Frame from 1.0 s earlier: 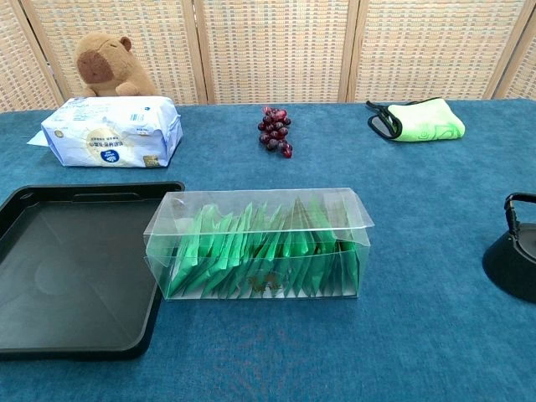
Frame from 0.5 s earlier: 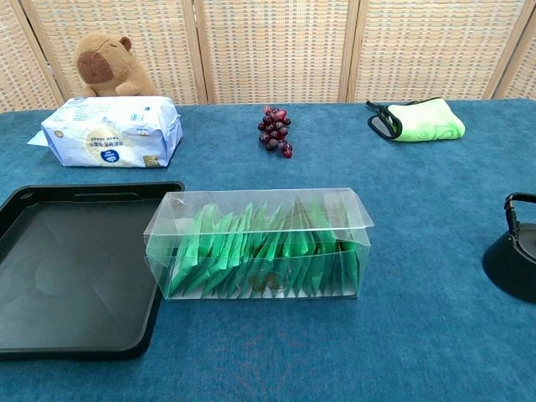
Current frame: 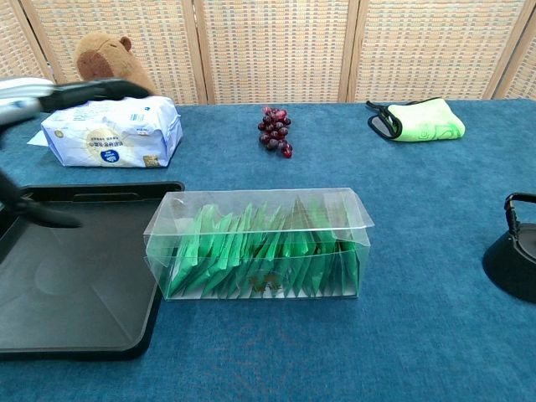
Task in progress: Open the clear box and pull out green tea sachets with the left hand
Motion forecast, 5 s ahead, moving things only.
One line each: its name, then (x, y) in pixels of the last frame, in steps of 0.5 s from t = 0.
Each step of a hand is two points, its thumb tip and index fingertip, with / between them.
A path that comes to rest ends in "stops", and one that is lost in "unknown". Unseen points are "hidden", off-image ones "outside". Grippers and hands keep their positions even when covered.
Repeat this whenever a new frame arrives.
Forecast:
clear plastic box with hinged lid: (258, 243) (258, 243) (258, 242) (258, 238) (259, 218) (260, 211) (260, 211) (260, 209) (255, 201) (255, 210) (255, 213)
bunch of green tea sachets: (250, 250) (250, 250) (250, 250) (250, 250) (250, 250) (250, 248) (249, 247) (248, 243) (247, 240) stops
left robot hand: (80, 224)/(151, 94) (203, 237)/(279, 126) (236, 246)/(300, 152) (243, 199)/(294, 129) (232, 145)/(270, 101) (210, 151)/(231, 135) (203, 157)/(209, 161) (196, 158)/(203, 164) (187, 160)/(195, 166) (192, 144)/(217, 104) (216, 155)/(260, 109)

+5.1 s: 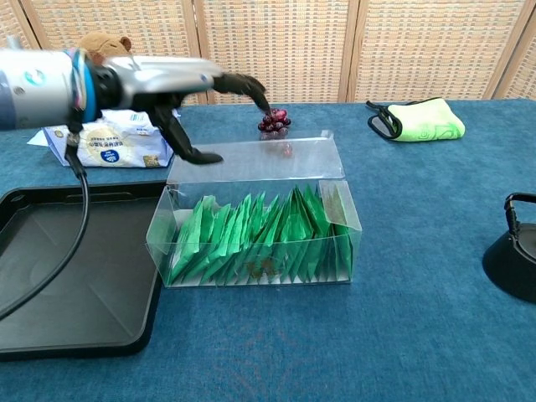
bunch of green tea sachets: (246, 238) (246, 238) (246, 238) (245, 240) (244, 240) (242, 234) (247, 219) (263, 187) (261, 124) (153, 122) (72, 195)
left robot hand: (221, 159)/(270, 114) (260, 204)/(290, 186) (247, 207)/(275, 189) (246, 221)/(270, 207) (243, 224)/(259, 211) (247, 214)/(250, 205) (254, 199)/(255, 192) (259, 155)/(261, 146) (244, 91)/(244, 82) (129, 88)/(129, 79) (25, 136)/(48, 104)

